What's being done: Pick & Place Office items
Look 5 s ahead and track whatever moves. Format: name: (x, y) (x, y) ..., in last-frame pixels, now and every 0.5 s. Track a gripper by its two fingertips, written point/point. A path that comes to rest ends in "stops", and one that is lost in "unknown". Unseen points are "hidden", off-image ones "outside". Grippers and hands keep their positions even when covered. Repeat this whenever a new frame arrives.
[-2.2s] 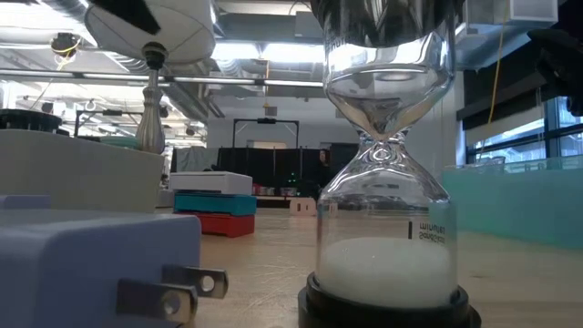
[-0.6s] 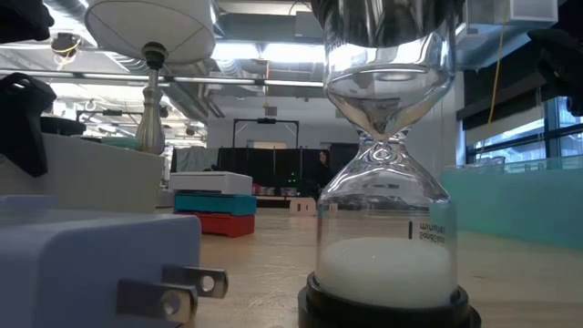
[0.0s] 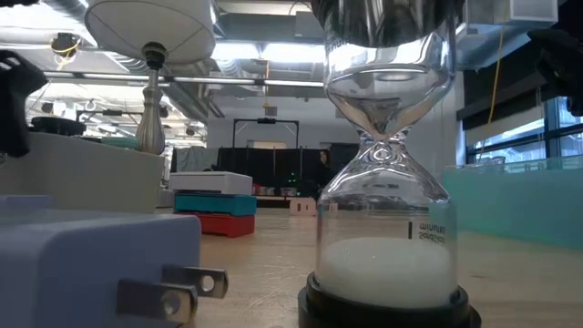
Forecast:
lavender wall charger: (13, 224) (11, 207) (11, 200) (10, 200) (17, 198) (38, 196) (155, 120) (262, 25) hidden hidden hidden
robot's left gripper: (15, 157)/outside (7, 222)/outside outside outside outside outside (134, 156)/(139, 140) (283, 41)/(297, 19) (326, 5)/outside (326, 12)/outside (328, 14)/outside
robot's right gripper: outside/(536, 23) outside/(536, 23) outside/(536, 23) outside/(536, 23) outside/(536, 23) outside/(536, 23) outside/(536, 23) outside/(503, 39) outside/(496, 60) outside/(495, 62) outside/(479, 60)

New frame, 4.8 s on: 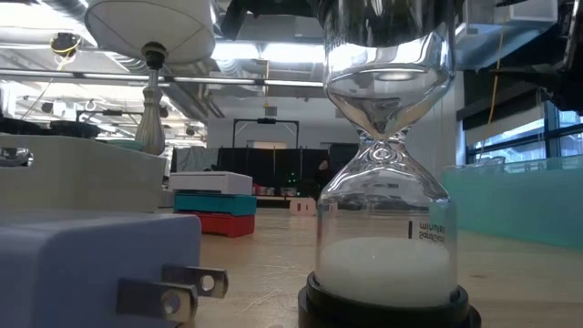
robot's left gripper: (325, 13)/outside (339, 8)/outside outside outside outside outside outside outside outside (356, 15)/outside (351, 27)/outside
robot's right gripper: outside/(492, 64) outside/(453, 36) outside outside outside outside outside outside outside/(507, 27) outside outside

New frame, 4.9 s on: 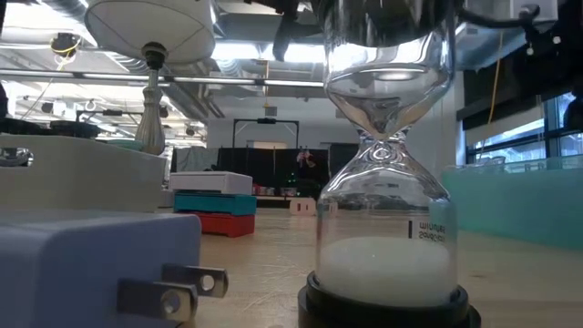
robot's left gripper: (352, 25)/outside (345, 45)/(359, 17) (355, 22)/outside (353, 7)/outside (249, 15)/outside (221, 78)/(186, 59) (217, 164)/(182, 167) (228, 163)/(196, 166) (229, 166)/(185, 169) (226, 187)/(186, 195) (226, 192)/(197, 200)
robot's right gripper: outside outside outside outside outside (530, 72)/(527, 117) (495, 71)/(502, 116) (478, 67)/(488, 112) (470, 63)/(480, 108) stops

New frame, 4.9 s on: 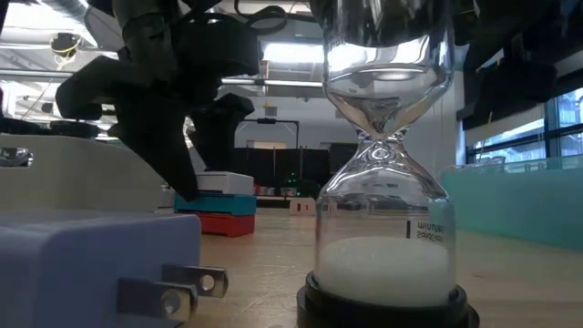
small white box: (212, 183) (242, 148) (271, 113) (300, 98) (324, 87) (326, 89) (334, 94) (364, 108) (413, 154) (435, 175) hidden
robot's left gripper: (228, 191)/(194, 201) (225, 182)/(205, 187) (274, 121)/(271, 125) (309, 90)/(316, 92) (311, 89)/(317, 92) (314, 90)/(319, 92) (317, 74)/(328, 77) (306, 77)/(322, 75) (304, 91)/(322, 82) (305, 92)/(323, 83) (301, 104)/(317, 95)
robot's right gripper: (466, 61)/(478, 107) (464, 58)/(476, 105) (385, 27)/(405, 74) (334, 14)/(352, 62) (315, 52)/(336, 95) (316, 69)/(324, 86) (321, 81)/(326, 89) (355, 86)/(360, 92) (424, 149)/(431, 150) (409, 175)/(416, 176) (403, 177)/(418, 178)

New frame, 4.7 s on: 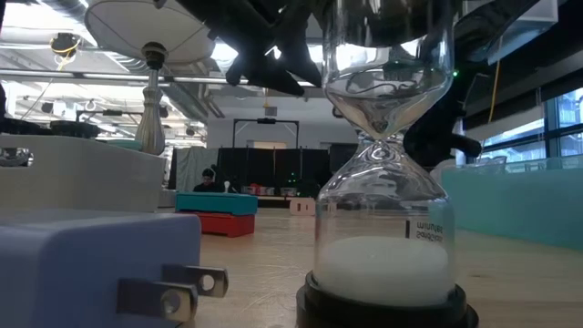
robot's left gripper: (304, 94)/(321, 85) (285, 128)/(293, 113) (237, 139)/(205, 131) (226, 161)/(195, 159) (226, 177)/(192, 178) (235, 193)/(201, 197) (236, 194)/(205, 198) (236, 203)/(206, 209) (236, 216)/(212, 223) stops
robot's right gripper: (406, 177)/(415, 178) (403, 172)/(422, 174) (372, 112)/(393, 119) (364, 97)/(385, 105) stops

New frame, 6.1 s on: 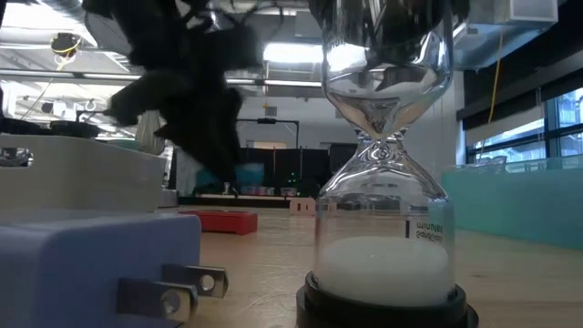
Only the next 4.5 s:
small teal box: (230, 175) (267, 108) (305, 42) (306, 37) (307, 35) (328, 53) (364, 83) (409, 132) (431, 172) (430, 193)
robot's left gripper: (243, 175)/(234, 182) (276, 66)/(284, 70) (298, 44)/(308, 46) (301, 40)/(311, 42) (303, 33)/(315, 34) (305, 45)/(325, 30) (295, 68)/(316, 51) (282, 81)/(303, 67) (281, 84)/(302, 72) (281, 85)/(302, 72)
robot's right gripper: (355, 89)/(374, 104) (314, 19)/(328, 49) (299, 0)/(313, 35) (299, 6)/(310, 35) (303, 17)/(307, 26) (314, 44)/(318, 51) (371, 97)/(375, 101) (408, 125)/(413, 126) (425, 160)/(431, 160) (418, 177)/(425, 178)

